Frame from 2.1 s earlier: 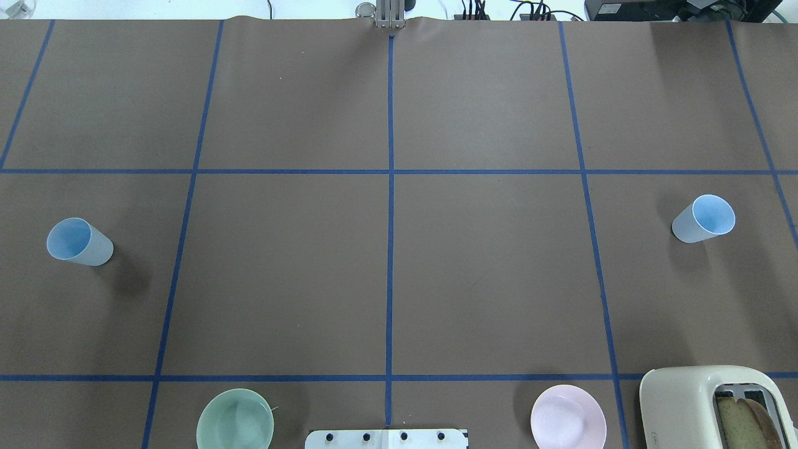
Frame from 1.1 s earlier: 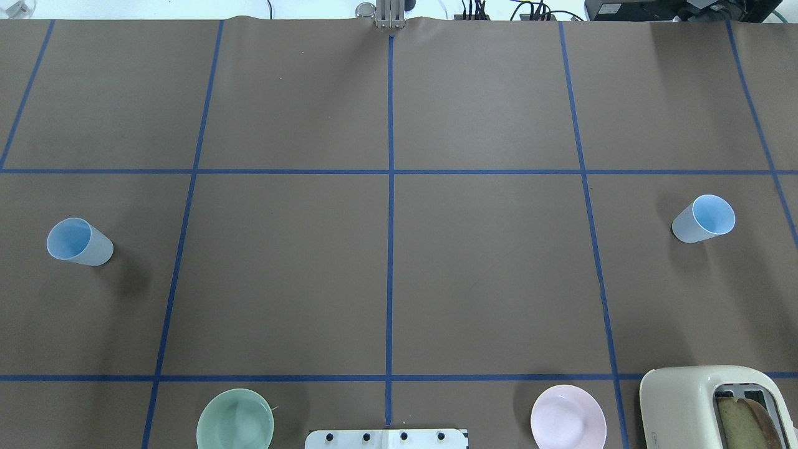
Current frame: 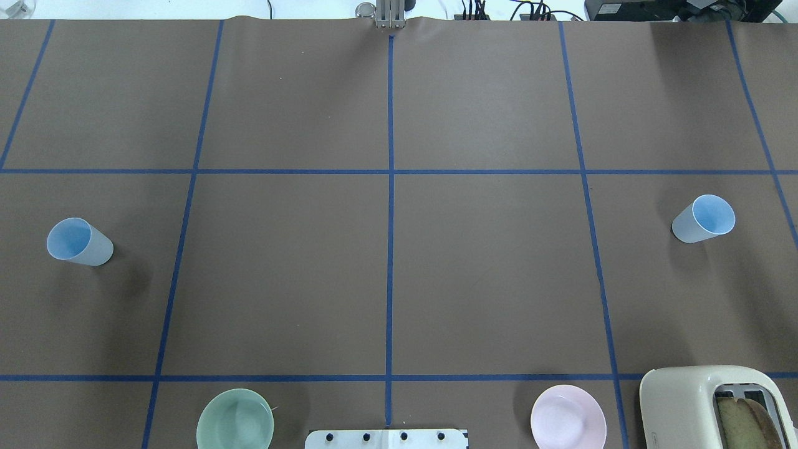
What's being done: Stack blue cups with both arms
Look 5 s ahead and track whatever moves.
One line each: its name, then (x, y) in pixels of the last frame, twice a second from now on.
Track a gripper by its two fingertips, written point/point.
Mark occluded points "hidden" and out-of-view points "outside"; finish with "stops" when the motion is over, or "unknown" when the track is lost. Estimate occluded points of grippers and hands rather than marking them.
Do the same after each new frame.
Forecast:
light blue cup: (80, 242) (80, 242) (80, 242) (83, 239) (89, 232) (137, 214) (271, 189) (370, 213) (395, 235) stops
robot's left gripper: outside outside/(4, 186) (15, 206)/(57, 215) (42, 228)/(71, 237) (58, 235)/(59, 236) (100, 202)/(101, 202) (253, 183)/(254, 183) (366, 213)/(367, 213) (377, 232)/(378, 232) (377, 237)/(379, 238) (344, 217)/(379, 222)

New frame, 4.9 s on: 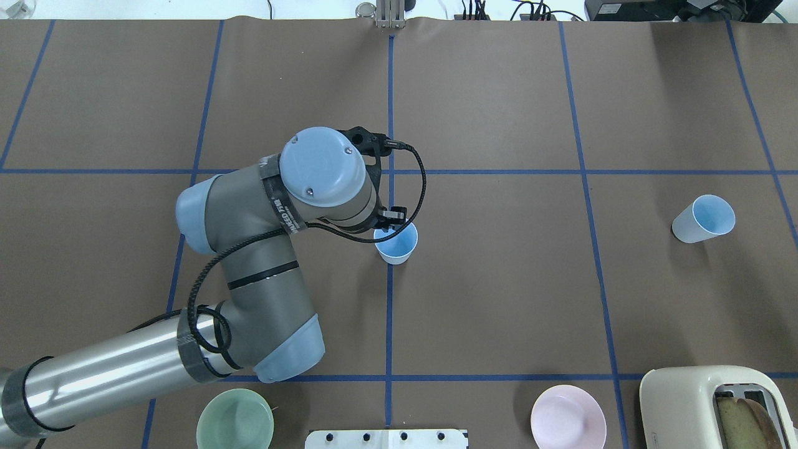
light blue cup: (703, 218) (703, 218) (703, 218) (703, 218) (703, 218) (703, 218) (703, 218) (682, 198) (601, 159) (522, 155) (455, 188)
robot's left gripper: (353, 222)/(384, 226) (236, 168)/(288, 181) (31, 95)/(82, 120) outside outside outside outside outside outside outside outside
robot's right gripper: outside (782, 142)/outside (705, 147)/(754, 144) (688, 170)/(737, 166) (711, 199)/(755, 186) (715, 212)/(751, 201) (722, 211)/(732, 209) (708, 193)/(709, 193) (640, 141)/(641, 141) (523, 143)/(524, 143) (427, 189)/(429, 189)

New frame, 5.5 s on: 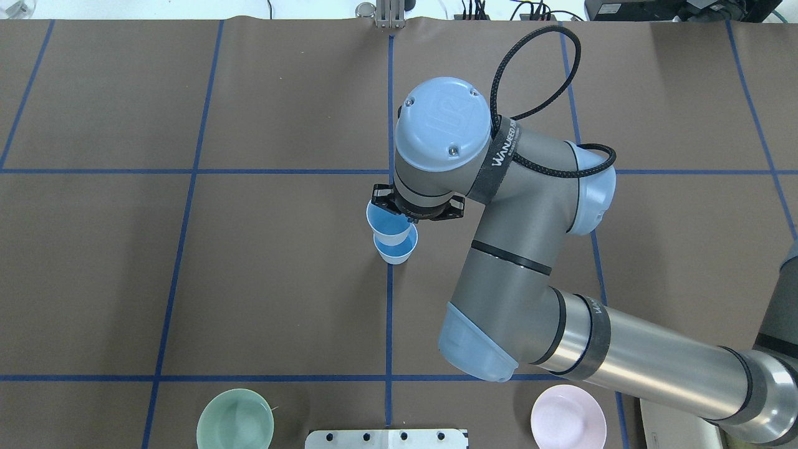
light blue cup: (389, 220) (391, 228) (393, 234) stops
robot's right gripper: (413, 217)/(415, 217) (415, 232)/(417, 232) (401, 215)/(433, 219) (491, 127)/(545, 126) (702, 90)/(754, 79) outside outside stops

